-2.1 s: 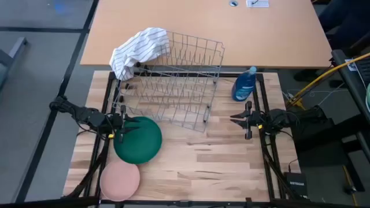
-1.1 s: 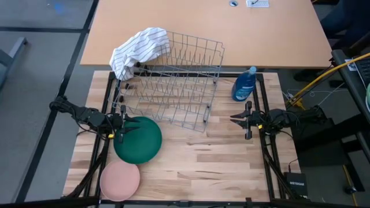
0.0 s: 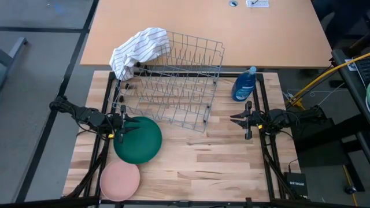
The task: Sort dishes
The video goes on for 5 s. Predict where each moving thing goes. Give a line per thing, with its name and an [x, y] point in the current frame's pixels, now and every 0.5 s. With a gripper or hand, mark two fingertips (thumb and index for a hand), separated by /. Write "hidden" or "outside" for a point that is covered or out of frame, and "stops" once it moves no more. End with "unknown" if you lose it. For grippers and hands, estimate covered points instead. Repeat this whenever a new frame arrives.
robot's left gripper: [141, 123]/[140, 127] [141, 123]/[140, 127] [140, 121]/[140, 125] [133, 136]/[131, 138] [121, 129]/[121, 130] [124, 123]/[124, 123] [127, 124]/[127, 124] [127, 120]/[127, 120] [127, 125]/[127, 125] [127, 126]/[127, 126] [129, 130]/[129, 131]

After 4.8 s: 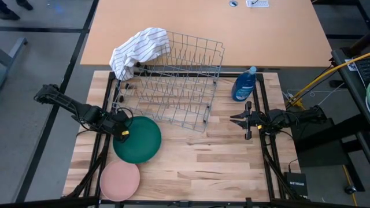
robot's left gripper: [128, 129]/[128, 129] [131, 131]/[131, 132] [131, 129]/[133, 134] [129, 122]/[131, 126] [123, 120]/[125, 123] [124, 120]/[127, 123] [123, 120]/[126, 123] [121, 123]/[124, 126] stops

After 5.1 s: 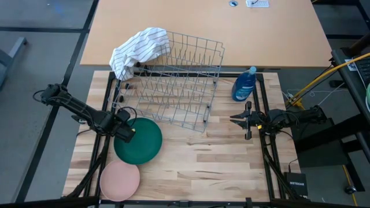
robot's left gripper: [122, 123]/[126, 126] [124, 123]/[127, 126] [125, 122]/[129, 124] [126, 123]/[128, 125] [128, 124]/[128, 125] [131, 130]/[131, 130] [141, 155]/[141, 156] [141, 163]/[140, 170] [142, 162]/[141, 170] [145, 159]/[144, 167] [145, 161]/[144, 165]

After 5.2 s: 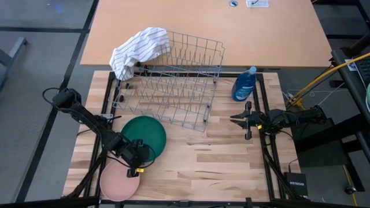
dark green plate: [143, 139] [147, 145] [153, 151] [165, 145] [179, 106] [195, 77] [206, 52] [202, 44] [203, 45] [202, 48] [202, 50]
robot's left gripper: [144, 163]/[144, 164] [145, 166]/[145, 167] [144, 164]/[144, 164] [153, 156]/[153, 156] [164, 119]/[163, 119] [183, 76]/[183, 76] [201, 52]/[201, 52] [198, 44]/[198, 44] [199, 44]/[199, 44] [201, 48]/[201, 48] [200, 51]/[200, 51]

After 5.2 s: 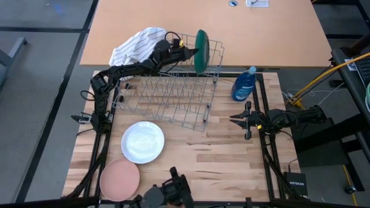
human hand: outside [185, 206]/[180, 199] [183, 200]/[172, 194] [179, 194]/[167, 187] [172, 189]/[160, 183] [161, 189]/[150, 180] outside outside outside outside outside
robot's left gripper: [198, 50]/[198, 50] [196, 53]/[197, 53] [192, 50]/[195, 50] [189, 46]/[191, 46] [186, 43]/[189, 42] [183, 37]/[183, 36] [187, 57]/[184, 59] [185, 113]/[182, 117] [151, 127]/[152, 134] [150, 151]/[151, 157] [149, 158]/[151, 165]

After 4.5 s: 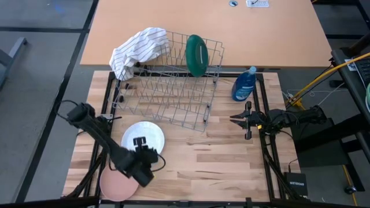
white plate: [143, 142] [143, 142] [143, 142] [143, 141] [143, 140] [144, 141] [147, 146] [151, 145] [157, 136] [171, 91] [179, 58]
robot's left gripper: [150, 151]/[151, 157] [149, 158]/[151, 165] [149, 157]/[151, 163] [147, 155]/[149, 160] [148, 154]/[150, 158] [151, 158]/[151, 158] [152, 161]/[152, 161] [149, 157]/[149, 157] [156, 145]/[156, 145] [165, 92]/[165, 92] [174, 55]/[174, 55]

